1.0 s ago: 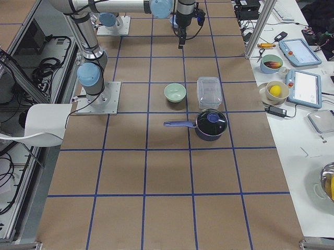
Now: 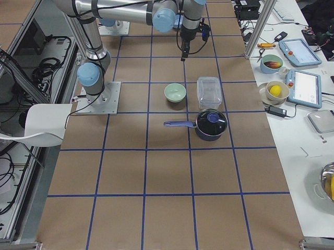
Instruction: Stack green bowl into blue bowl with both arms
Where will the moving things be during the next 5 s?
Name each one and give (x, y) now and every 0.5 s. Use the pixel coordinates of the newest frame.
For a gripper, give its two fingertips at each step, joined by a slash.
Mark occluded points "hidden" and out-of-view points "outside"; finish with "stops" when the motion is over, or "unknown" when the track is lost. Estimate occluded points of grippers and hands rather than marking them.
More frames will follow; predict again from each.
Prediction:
green bowl: (175, 93) (175, 93) (175, 93) (175, 93) (175, 93) (179, 87) (183, 81) (184, 72) (184, 59) (181, 43) (180, 44)
blue bowl: (175, 21) (175, 21) (175, 21) (176, 21) (182, 21) (179, 39) (177, 51) hidden hidden (178, 53) (178, 53)
right gripper: (183, 61)/(183, 58) (182, 78)/(182, 74) (180, 94)/(180, 90) (178, 108)/(178, 103) (175, 104)/(175, 101) (180, 99)/(180, 96) (184, 93)/(184, 91) (186, 84)/(186, 81) (186, 70)/(186, 67) (184, 52)/(183, 50) (185, 53)/(184, 50)
left gripper: outside outside outside (177, 27)/(177, 25) (182, 28)/(182, 26) (179, 44)/(179, 42) (179, 53)/(179, 51) (182, 41)/(182, 38) outside outside outside

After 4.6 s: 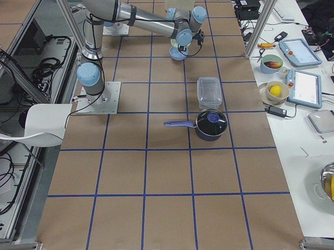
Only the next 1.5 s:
green bowl: (181, 41) (180, 45) (179, 48) (178, 51)
right gripper: (184, 49)/(183, 47) (185, 53)/(184, 50) (187, 57)/(186, 53) (188, 60)/(187, 56)

